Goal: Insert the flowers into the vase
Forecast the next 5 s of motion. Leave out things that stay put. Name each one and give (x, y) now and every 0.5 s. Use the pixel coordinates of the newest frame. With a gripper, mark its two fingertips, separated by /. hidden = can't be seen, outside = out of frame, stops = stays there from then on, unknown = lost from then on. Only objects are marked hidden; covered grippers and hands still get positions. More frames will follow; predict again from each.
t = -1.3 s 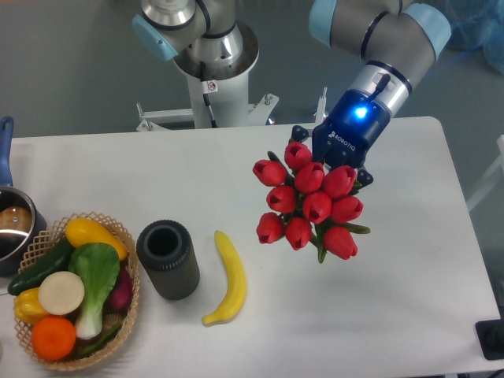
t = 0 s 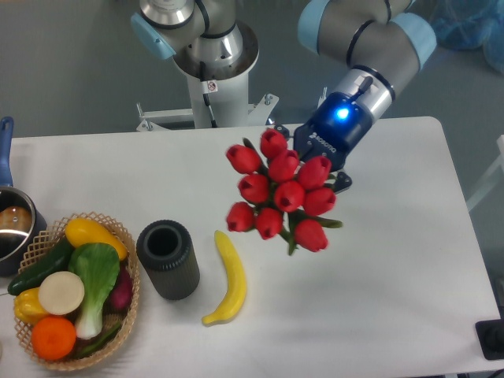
red tulip bouquet: (283, 192) (223, 185) (172, 181) (150, 190) (129, 198) (131, 195) (133, 194) (135, 195) (136, 198) (137, 201) (140, 206)
gripper: (282, 215)/(264, 201) (232, 207)/(217, 189) (162, 220)/(150, 201) (138, 228)/(128, 207) (133, 234)/(124, 214) (135, 234)/(126, 216) (136, 233)/(127, 216) (136, 233)/(128, 216) (137, 235)/(128, 218) (138, 237)/(130, 221) (143, 244)/(134, 227)

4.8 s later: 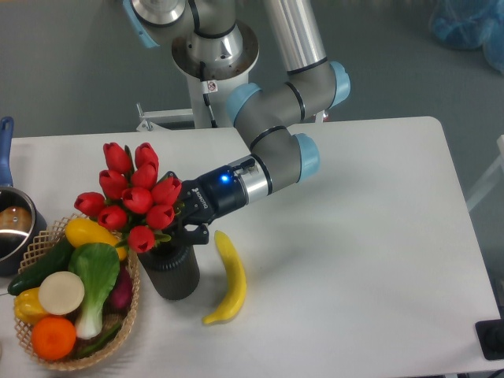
red tulip bouquet: (137, 202) (143, 210) (147, 217) (148, 220) (160, 224) (151, 227) stops
gripper: (139, 240)/(131, 223) (147, 245)/(138, 228) (150, 252)/(141, 235) (153, 255)/(144, 238) (162, 257)/(148, 233) (170, 260)/(149, 225) (176, 260)/(152, 220) (206, 252)/(180, 216) (269, 225)/(237, 195) (345, 194)/(296, 171) (339, 158)/(300, 130)

